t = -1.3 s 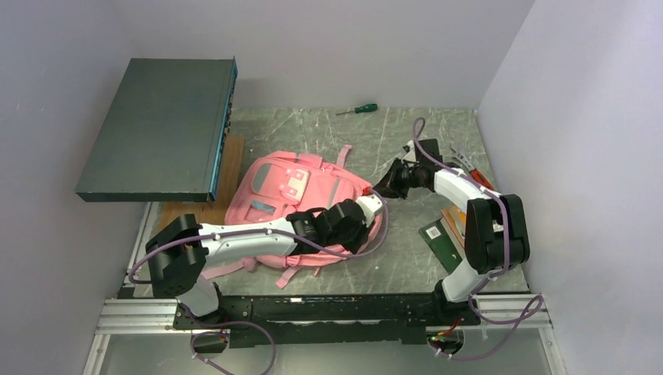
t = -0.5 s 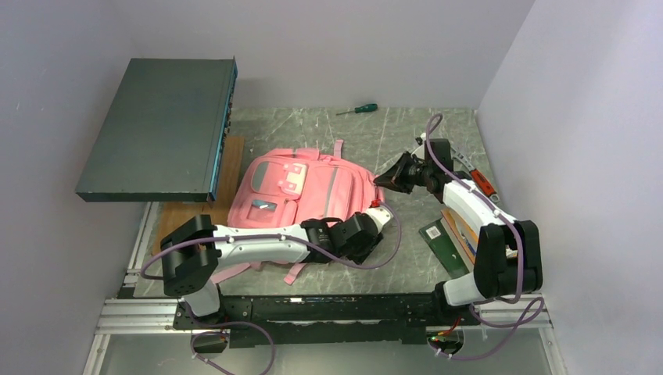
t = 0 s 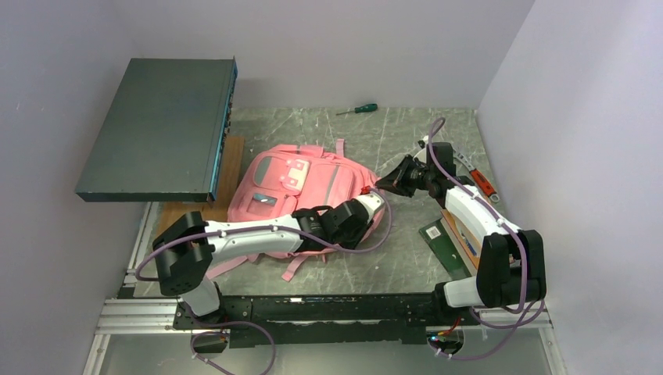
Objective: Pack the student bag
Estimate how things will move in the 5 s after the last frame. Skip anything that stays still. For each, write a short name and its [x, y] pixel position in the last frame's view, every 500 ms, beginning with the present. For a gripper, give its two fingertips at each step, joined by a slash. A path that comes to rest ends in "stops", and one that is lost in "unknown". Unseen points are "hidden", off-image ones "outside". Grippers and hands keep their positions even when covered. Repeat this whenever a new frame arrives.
thick orange book: [487, 236] [487, 236] [487, 236] [487, 236] [487, 236] [487, 236] [487, 236] [485, 234] [484, 232] [480, 226] [453, 203]
thin orange book with oval picture: [478, 239] [478, 239] [478, 239] [478, 239] [478, 239] [478, 239] [478, 239] [478, 239] [477, 237] [474, 232] [446, 208]
robot's left gripper: [352, 231]/[359, 238] [353, 212]/[367, 225] [362, 223]/[362, 223] [358, 235]/[358, 235] [347, 219]/[347, 219] [340, 219]/[340, 219] [344, 217]/[344, 217] [356, 221]/[356, 221] [360, 216]/[379, 232] [358, 221]/[375, 239] [358, 221]/[374, 239]
robot's right gripper: [378, 184]/[378, 184] [378, 189]/[378, 189] [380, 190]/[380, 191] [376, 196]/[376, 196] [369, 191]/[369, 192] [370, 183]/[371, 184] [352, 165]/[352, 165] [420, 156]/[446, 170] [490, 211]/[504, 240] [497, 232]/[503, 263] [469, 215]/[474, 224]

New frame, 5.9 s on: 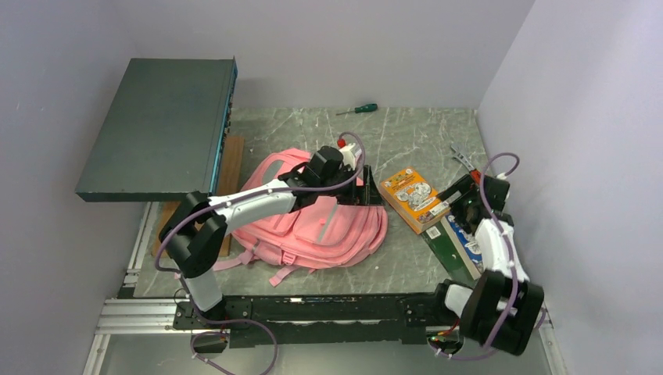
thick orange book: [413, 198] [416, 197] [407, 193] [408, 193] [408, 192] [407, 192] [406, 191] [404, 189] [405, 189] [410, 184] [408, 184]
robot's left gripper: [365, 202]/[384, 203] [378, 198]/[397, 199] [385, 205]/[407, 201] [384, 208]/[406, 197] [386, 211]/[406, 197] [388, 212]/[407, 198] [391, 207]/[391, 206] [389, 200]/[390, 200] [396, 199]/[396, 199] [398, 195]/[398, 194] [398, 192]/[398, 192]
robot's right gripper: [439, 196]/[456, 218] [436, 189]/[450, 206] [425, 194]/[439, 205] [422, 197]/[434, 208] [421, 196]/[434, 207] [422, 194]/[433, 205] [416, 191]/[432, 208] [425, 192]/[437, 214] [417, 191]/[418, 204] [412, 181]/[417, 197] [419, 180]/[421, 191]

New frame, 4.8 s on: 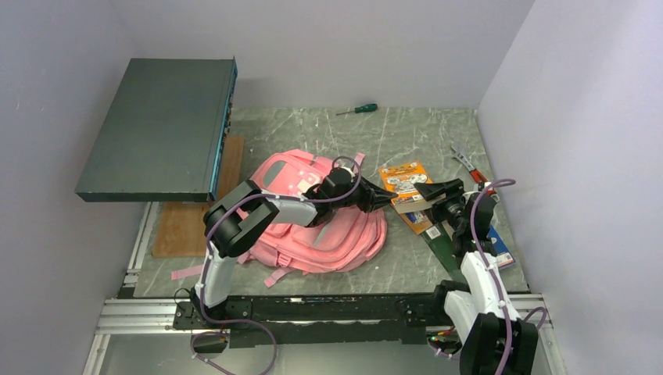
thick orange book: [407, 186] [410, 179] [428, 177] [430, 189] [425, 204] [407, 197] [377, 199] [346, 201] [329, 195] hidden hidden
robot's left gripper: [396, 197]/[396, 196] [398, 192]/[399, 191] [378, 213]/[399, 216] [352, 235]/[365, 249] [355, 233]/[355, 233] [339, 189]/[339, 189] [334, 186]/[334, 186] [328, 185]/[328, 185] [330, 187]/[330, 187] [330, 190]/[330, 190] [330, 193]/[330, 193]
robot's right gripper: [416, 184]/[419, 198] [418, 184]/[419, 187] [443, 166]/[447, 170] [440, 194]/[445, 196] [431, 208]/[436, 210] [415, 205]/[419, 207] [399, 192]/[403, 195] [349, 196]/[350, 200] [318, 186]/[320, 190] [304, 185]/[310, 196] [317, 201]/[319, 204]

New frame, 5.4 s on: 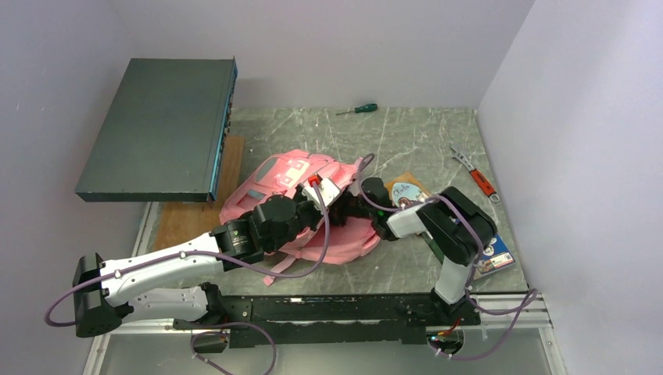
thin orange book with oval picture: [413, 204] [413, 204] [413, 204] [413, 204] [413, 204] [413, 202] [413, 195] [415, 173] [385, 186] [351, 202] hidden
robot's left gripper: [330, 193]/[330, 193] [329, 199]/[329, 199] [329, 202]/[329, 202] [330, 208]/[330, 208] [330, 209]/[330, 209] [331, 210]/[331, 210] [331, 210]/[331, 210] [327, 205]/[327, 205] [325, 196]/[325, 196] stops
robot's right gripper: [307, 210]/[308, 214] [313, 201]/[323, 214] [341, 216]/[362, 223] [406, 218]/[418, 238] [409, 225]/[414, 245] [416, 222]/[419, 235] [424, 217]/[424, 217] [434, 183]/[434, 183] [415, 202]/[415, 202] [373, 216]/[373, 216] [330, 229]/[333, 233]

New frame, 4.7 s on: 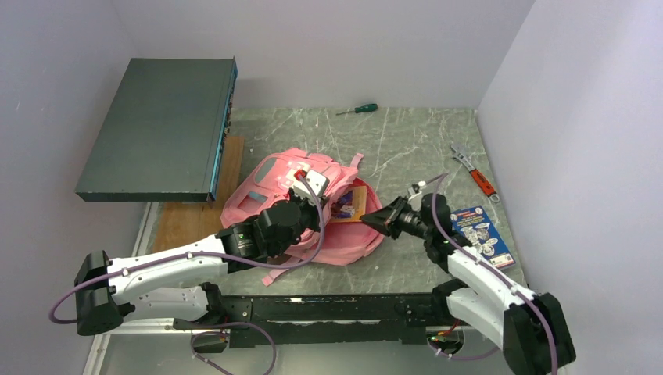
robot's left gripper: [327, 196]/[327, 196] [326, 195]/[326, 195] [327, 197]/[327, 197] [326, 197]/[326, 197] [326, 197]/[326, 197] [326, 195]/[326, 195] [327, 197]/[327, 197] [327, 200]/[327, 200] [331, 205]/[331, 205] [345, 222]/[345, 222] [347, 233]/[349, 234]
robot's right gripper: [361, 218]/[361, 218] [322, 233]/[333, 241] [330, 219]/[339, 224] [332, 229]/[332, 229] [320, 213]/[320, 213] [308, 208]/[318, 217] [319, 225]/[321, 226] [320, 208]/[326, 211] [376, 207]/[396, 214] [488, 218]/[498, 248] [501, 246]/[503, 278]

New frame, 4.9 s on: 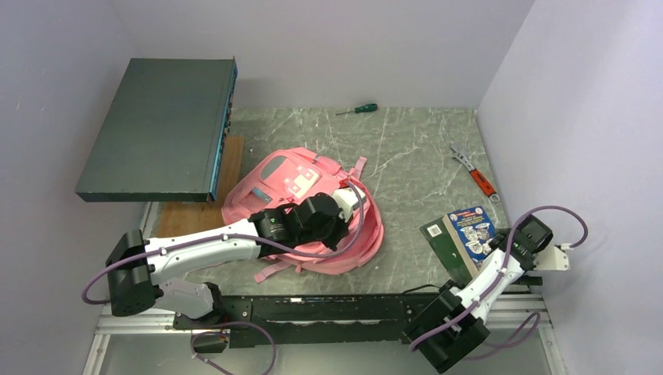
thick blue book: [476, 241] [470, 228] [449, 203] [452, 199] [449, 196] [438, 191] [429, 185] [422, 180] [409, 174] [397, 171] [386, 173]
robot's left gripper: [348, 232]/[348, 233] [341, 222]/[360, 239] [356, 195]/[376, 208] [363, 200]/[383, 209] [361, 199]/[382, 212] [369, 194]/[390, 204] [377, 194]/[396, 203] [373, 192]/[393, 202] [337, 170]/[358, 166] [352, 169]/[375, 181] [381, 166]/[393, 197]
robot's right gripper: [503, 243]/[506, 275] [475, 236]/[482, 259] [413, 218]/[428, 232] [464, 196]/[480, 220] [477, 195]/[495, 218] [448, 196]/[461, 213] [437, 192]/[443, 202] [433, 191]/[435, 196] [423, 174]/[423, 179] [412, 174]/[412, 179] [404, 175]/[403, 181]

